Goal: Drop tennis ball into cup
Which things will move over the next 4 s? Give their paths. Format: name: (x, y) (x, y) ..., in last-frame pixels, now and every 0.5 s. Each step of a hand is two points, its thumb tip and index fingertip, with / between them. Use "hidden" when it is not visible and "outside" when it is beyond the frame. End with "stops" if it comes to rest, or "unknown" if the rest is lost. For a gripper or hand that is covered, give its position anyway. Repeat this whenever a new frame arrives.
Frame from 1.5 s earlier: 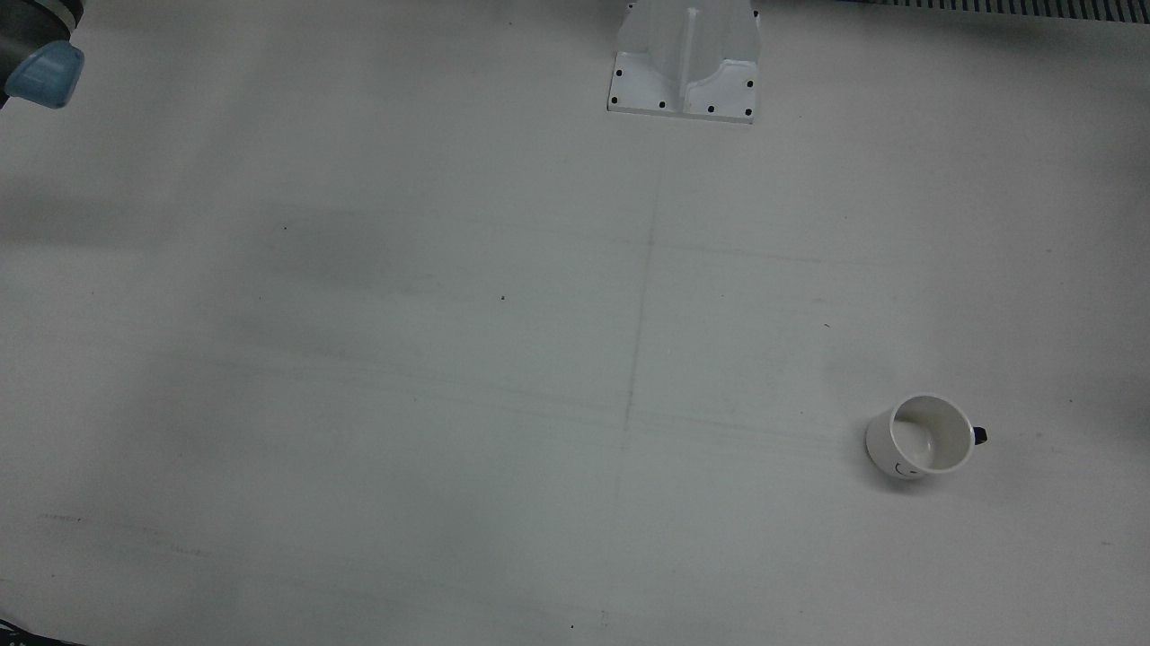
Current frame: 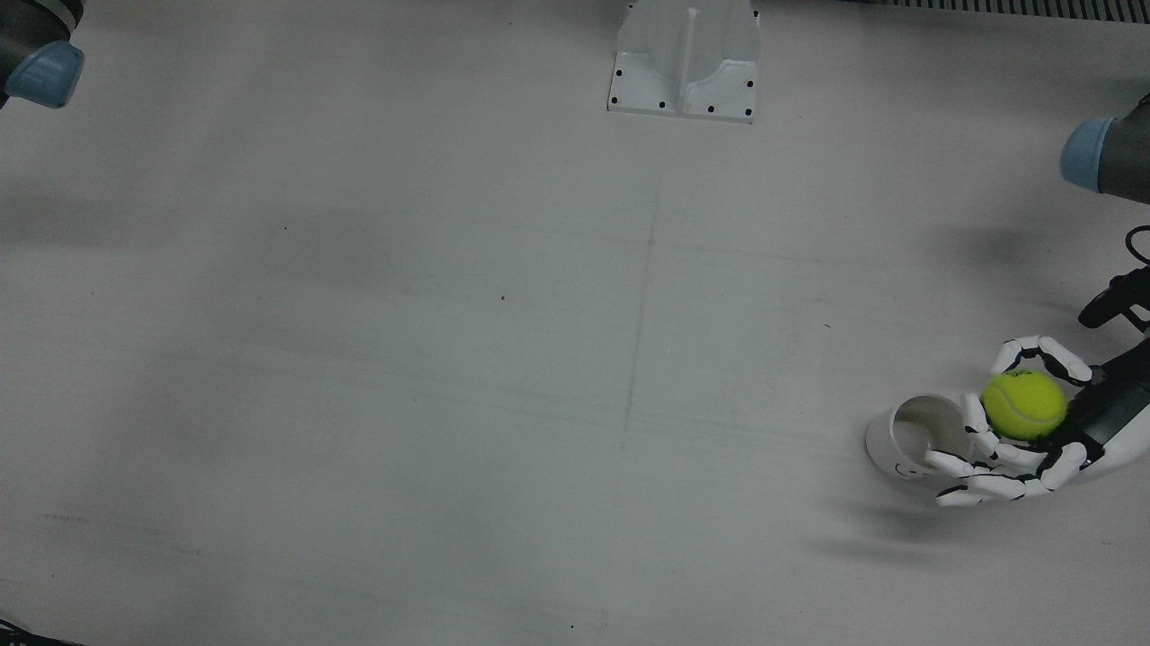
yellow tennis ball: (1024, 406) (1019, 423) (1006, 424) (991, 422) (976, 420) (954, 428) (931, 437) (918, 444) (920, 445)
five-fingered robot hand: (995, 371)/(940, 501) (989, 392)/(948, 519) (977, 393)/(937, 521) (964, 391)/(923, 520) (950, 390)/(909, 519) (962, 397)/(944, 536) (977, 406)/(986, 555) (986, 411)/(1012, 567) outside

